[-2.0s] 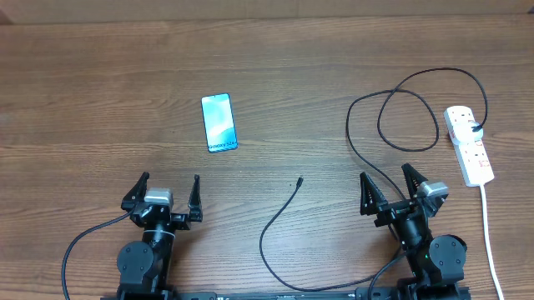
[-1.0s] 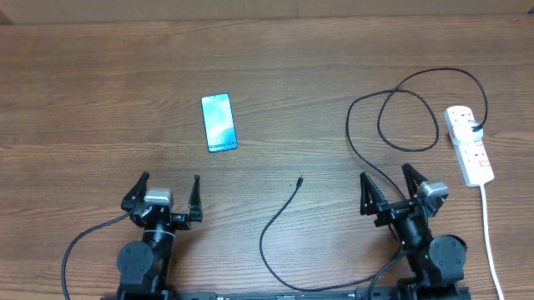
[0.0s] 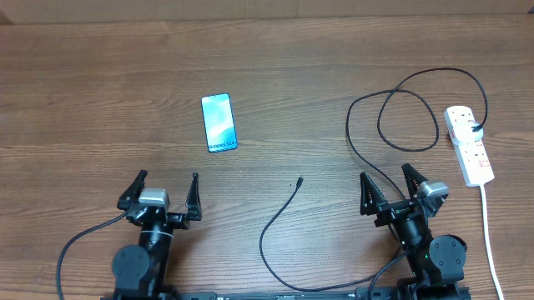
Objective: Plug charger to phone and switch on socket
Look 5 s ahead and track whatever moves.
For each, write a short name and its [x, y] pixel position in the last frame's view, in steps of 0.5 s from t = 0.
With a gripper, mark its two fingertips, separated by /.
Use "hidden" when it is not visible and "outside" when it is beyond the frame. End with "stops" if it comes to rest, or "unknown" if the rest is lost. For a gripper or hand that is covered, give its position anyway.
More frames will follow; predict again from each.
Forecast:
blue-screen smartphone: [219, 122] [219, 122] [219, 122] [219, 122] [219, 122] [219, 122] [219, 122] [219, 122] [219, 123] [222, 125] [228, 132]
robot's left gripper: [145, 172]/[191, 175] [110, 179]/[170, 186] [135, 129]/[188, 126] [198, 120]/[198, 120] [195, 136]/[231, 128] [192, 130]/[230, 121] [203, 131]/[238, 124] [201, 132]/[236, 126] [204, 128]/[239, 122] [206, 131]/[235, 127] [213, 150]/[248, 148]

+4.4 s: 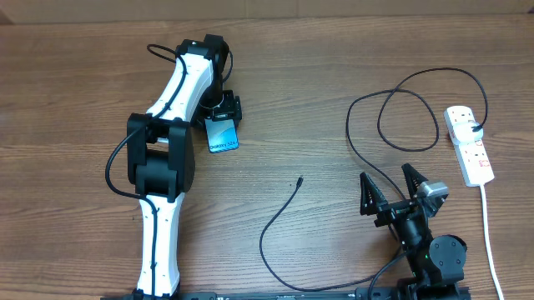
blue-screen smartphone: [220, 123] [227, 130] [233, 137] [237, 142] stops
robot's left gripper: [206, 129]/[235, 124] [212, 149]/[242, 146] [220, 141]/[253, 139] [216, 120]/[254, 120] [216, 129]/[253, 129] [216, 140]/[251, 138] [217, 142]/[251, 137] [216, 143]/[252, 141] [217, 145]/[252, 143] [220, 146]/[256, 145] [220, 148]/[256, 146]
robot's right gripper: [365, 174]/[404, 166] [365, 174]/[403, 166] [365, 174]/[404, 166] [365, 174]/[403, 166] [365, 174]/[403, 166] [365, 174]/[403, 166] [365, 174]/[404, 166] [365, 174]/[404, 166] [365, 174]/[403, 166] [370, 171]/[409, 164] [380, 165]/[424, 155]

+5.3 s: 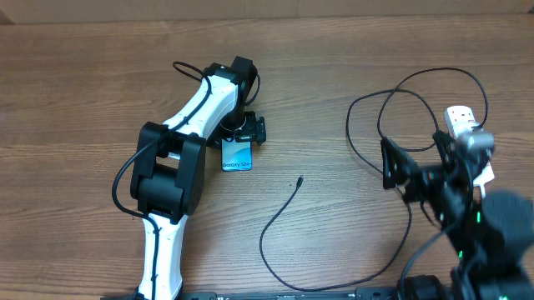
blue-screen smartphone: [236, 142] [237, 142] [235, 142] [226, 143] stops
robot's left gripper: [221, 148]/[257, 144] [221, 147]/[255, 139] [218, 145]/[248, 138] [207, 147]/[237, 137] [209, 148]/[243, 139] stops
robot's right gripper: [385, 138]/[433, 131] [356, 139]/[394, 136] [335, 158]/[367, 168] [313, 183]/[350, 192] [296, 180]/[312, 184] [295, 187]/[311, 193] [308, 187]/[310, 187] [336, 168]/[356, 178] [300, 189]/[322, 196] [299, 189]/[311, 194] [306, 194]/[306, 194]

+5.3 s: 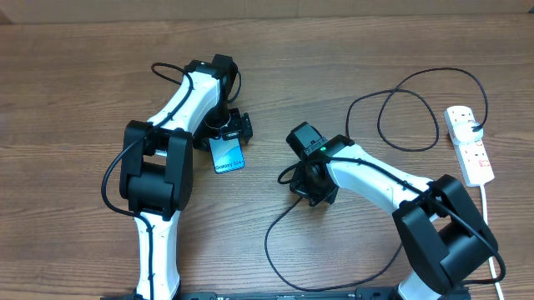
blue-screen smartphone: [225, 143] [225, 143] [225, 143] [225, 143] [225, 143] [225, 143] [225, 143] [225, 143] [229, 142] [235, 140] [240, 137]
robot's left gripper: [209, 151]/[244, 143] [209, 151]/[244, 143] [209, 151]/[244, 143] [209, 151]/[244, 143] [209, 151]/[244, 143] [209, 151]/[244, 143] [209, 151]/[244, 143] [209, 151]/[244, 143] [209, 151]/[245, 144] [222, 145]/[256, 140] [225, 143]/[260, 137]
robot's right gripper: [307, 194]/[307, 194] [354, 170]/[354, 170] [328, 175]/[349, 184] [336, 180]/[343, 184] [334, 177]/[345, 183] [340, 180]/[340, 180] [335, 183]/[345, 188] [336, 180]/[338, 181] [317, 173]/[317, 173] [297, 181]/[297, 181] [298, 180]/[298, 180]

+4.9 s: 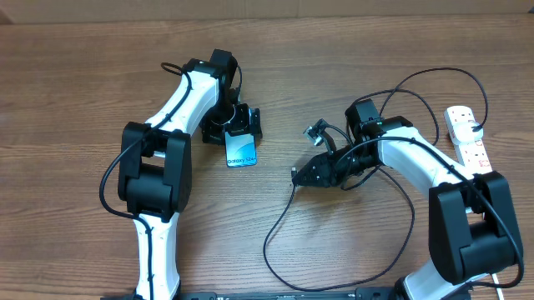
black charger cable: [379, 168] [389, 167] [391, 167] [391, 167] [391, 167] [389, 167] [386, 168] stops
robot's right gripper: [296, 181]/[296, 181] [344, 177]/[344, 177] [347, 175]/[368, 182] [347, 176]/[356, 180] [346, 174]/[351, 177] [350, 172]/[350, 172] [314, 169]/[314, 169] [300, 172]/[300, 172] [301, 173]/[301, 173] [305, 176]/[305, 176] [307, 178]/[307, 178]

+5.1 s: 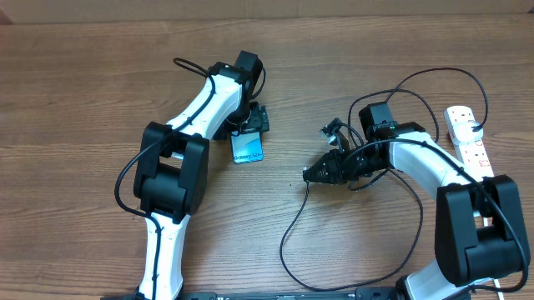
blue-screen smartphone: [245, 133] [240, 138] [244, 127] [249, 128] [250, 128] [250, 128] [255, 132] stops
black charger cable: [384, 168] [384, 168] [384, 168] [384, 168] [388, 168] [393, 164] stops
robot's left gripper: [226, 138]/[257, 132] [226, 141]/[250, 136] [233, 132]/[258, 123] [238, 133]/[263, 124] [239, 133]/[264, 124] [238, 133]/[264, 124] [239, 133]/[265, 125] [238, 134]/[267, 124] [240, 131]/[276, 125] [237, 132]/[273, 125] [240, 138]/[269, 132]
robot's right gripper: [307, 178]/[307, 178] [307, 180]/[307, 180] [307, 180]/[307, 180] [306, 180]/[306, 180] [330, 180]/[332, 180] [316, 151]/[349, 158] [332, 175]/[371, 181] [300, 156]/[334, 160] stops

